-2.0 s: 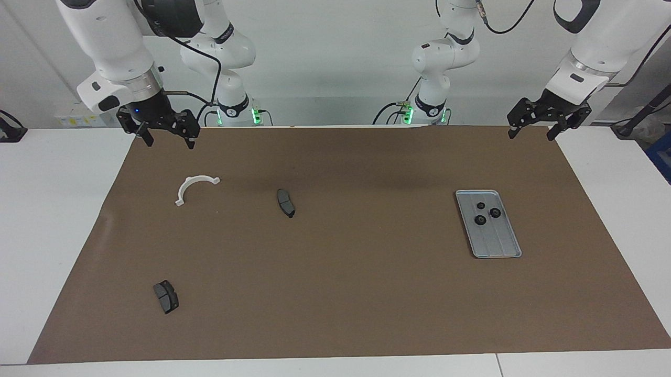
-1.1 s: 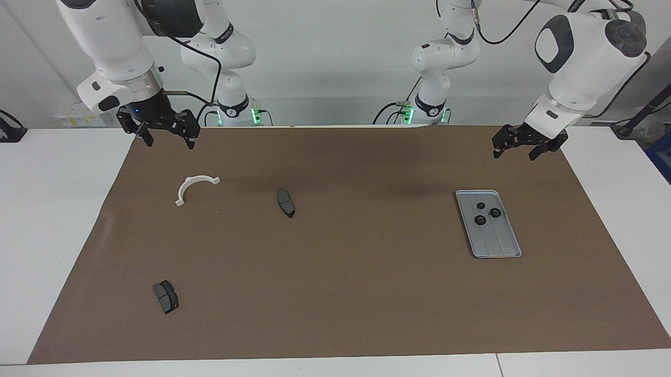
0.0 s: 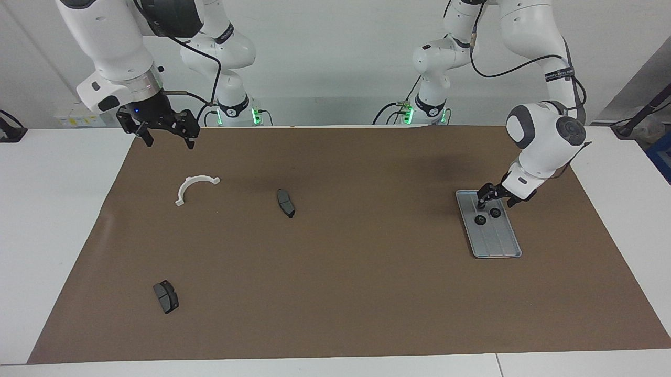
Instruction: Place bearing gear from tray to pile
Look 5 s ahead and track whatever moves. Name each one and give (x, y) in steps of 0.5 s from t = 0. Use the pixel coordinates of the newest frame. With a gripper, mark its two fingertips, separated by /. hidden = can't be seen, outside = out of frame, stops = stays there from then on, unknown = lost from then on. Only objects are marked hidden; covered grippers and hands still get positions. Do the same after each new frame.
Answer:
robot's left gripper: (482, 205)/(508, 206) (471, 203)/(496, 203) (465, 202)/(486, 202) (466, 202)/(483, 202) (468, 203)/(484, 202) (471, 206)/(485, 205) (475, 208)/(488, 206) stops

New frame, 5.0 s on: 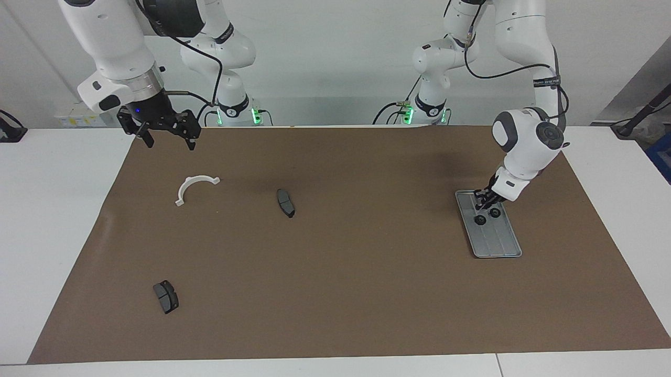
small black bearing gear: (480, 205) (484, 207) (470, 207) (408, 203) (356, 204) (343, 205) stops
robot's left gripper: (480, 209)/(486, 208) (490, 210)/(496, 209) (470, 210)/(477, 208) (406, 203)/(413, 201) (354, 207)/(360, 205) (333, 205)/(350, 199) (370, 220)/(392, 208) (438, 219)/(462, 210) (482, 221)/(507, 218) (481, 228)/(503, 226) (476, 228)/(495, 226)
robot's right gripper: (152, 145)/(191, 147) (151, 145)/(190, 147) (151, 145)/(190, 147) (150, 144)/(188, 147) (142, 144)/(180, 148) (144, 153)/(182, 157) (186, 166)/(223, 168) (248, 188)/(282, 189) (293, 206)/(324, 205) (322, 206)/(350, 206) (333, 208)/(355, 207)

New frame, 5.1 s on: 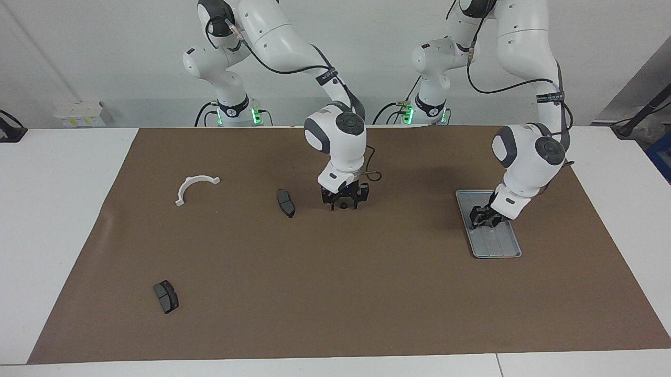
small black bearing gear: (343, 205) (343, 205) (339, 208) (307, 217) (260, 235) (233, 256) (229, 274) stops
black bearing gear: (480, 220) (480, 220) (480, 220) (480, 220) (480, 220) (474, 222) (429, 220) (374, 213) (356, 215) stops
robot's left gripper: (476, 228)/(494, 226) (475, 227)/(491, 225) (476, 226)/(490, 225) (478, 226)/(487, 225) (478, 226)/(487, 225) (479, 226)/(488, 225) (427, 224)/(436, 221) (372, 217)/(381, 213) (350, 215)/(367, 209) (371, 224)/(394, 213) (433, 227)/(458, 219)
robot's right gripper: (333, 209)/(354, 208) (336, 208)/(351, 208) (339, 208)/(345, 208) (306, 218)/(314, 218) (257, 236)/(264, 236) (228, 255)/(236, 256) (223, 275)/(235, 276) (214, 272)/(246, 273) (196, 246)/(229, 247) (191, 218)/(225, 218) (260, 207)/(292, 208)

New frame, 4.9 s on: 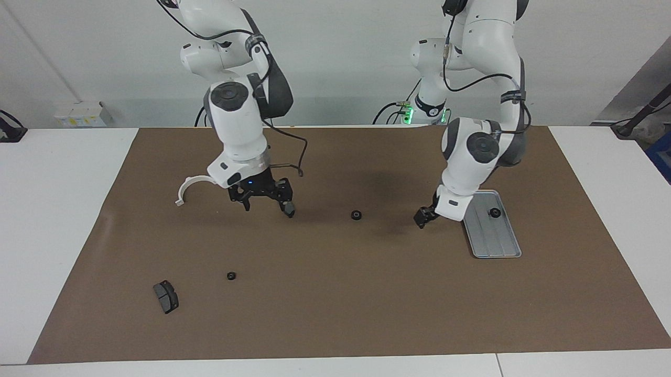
black bearing gear: (356, 215) (356, 215) (356, 215) (356, 215) (356, 215) (356, 215) (357, 215) (354, 217) (317, 221) (248, 219) (203, 219)
black bearing gear: (495, 213) (495, 213) (495, 213) (495, 213) (495, 213) (495, 213) (493, 213) (492, 213) (494, 215) (456, 215) (403, 208)
robot's left gripper: (420, 227)/(445, 218) (480, 222)/(506, 218) (494, 220)/(520, 218) (489, 220)/(512, 218) (487, 218)/(507, 216) (487, 217)/(503, 215) (489, 218)/(501, 216) (490, 218)/(499, 216) (493, 220)/(502, 219) (461, 220)/(470, 217) (402, 213)/(410, 209)
robot's right gripper: (248, 209)/(280, 209) (303, 204)/(334, 205) (333, 209)/(363, 210) (342, 214)/(371, 214) (344, 211)/(369, 211) (349, 215)/(368, 215) (351, 216)/(365, 216) (350, 219)/(360, 218) (314, 223)/(325, 224) (243, 218)/(254, 218) (194, 220)/(206, 220)

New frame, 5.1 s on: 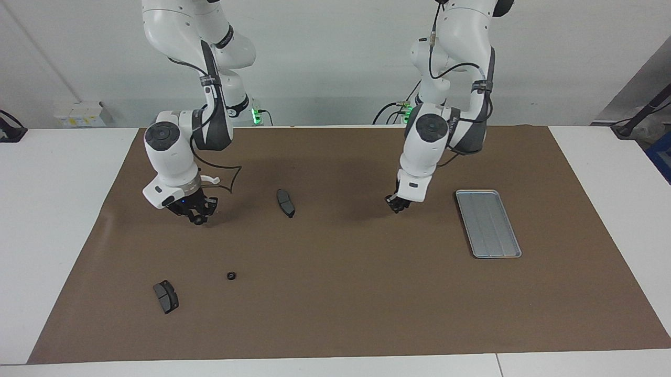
black bearing gear: (396, 207) (351, 204) (352, 212) (352, 212) (352, 212) (352, 212) (352, 212) (352, 212) (353, 212) (351, 214) (315, 211)
robot's left gripper: (394, 212)/(403, 208) (349, 209)/(358, 205) (349, 215)/(370, 205) (416, 212)/(439, 201) (478, 199)/(506, 193) (508, 196)/(538, 193) (485, 196)/(517, 195) (499, 190)/(534, 189) stops
robot's right gripper: (192, 220)/(204, 220) (181, 221)/(193, 221) (175, 223)/(202, 222) (216, 224)/(248, 223) (279, 220)/(309, 221) (322, 220)/(351, 222) (335, 217)/(362, 218) (344, 212)/(363, 213) (347, 213)/(359, 213) (345, 214)/(356, 215) (311, 212)/(322, 213)

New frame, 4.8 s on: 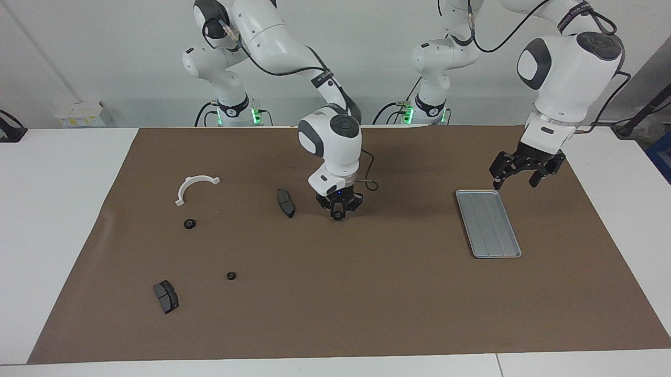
black bearing gear: (338, 215) (288, 206) (254, 203) (244, 203) stops
robot's left gripper: (499, 187)/(532, 184) (498, 186)/(533, 185) (500, 182)/(535, 180) (505, 175)/(540, 174) stops
robot's right gripper: (333, 216)/(343, 217) (284, 207)/(294, 208) (248, 203)/(258, 203) (232, 202)/(249, 203) (207, 196)/(238, 198) (153, 164)/(189, 169) (115, 141)/(154, 145) (119, 142)/(158, 147) (128, 140)/(167, 144) (137, 140)/(176, 143) unknown

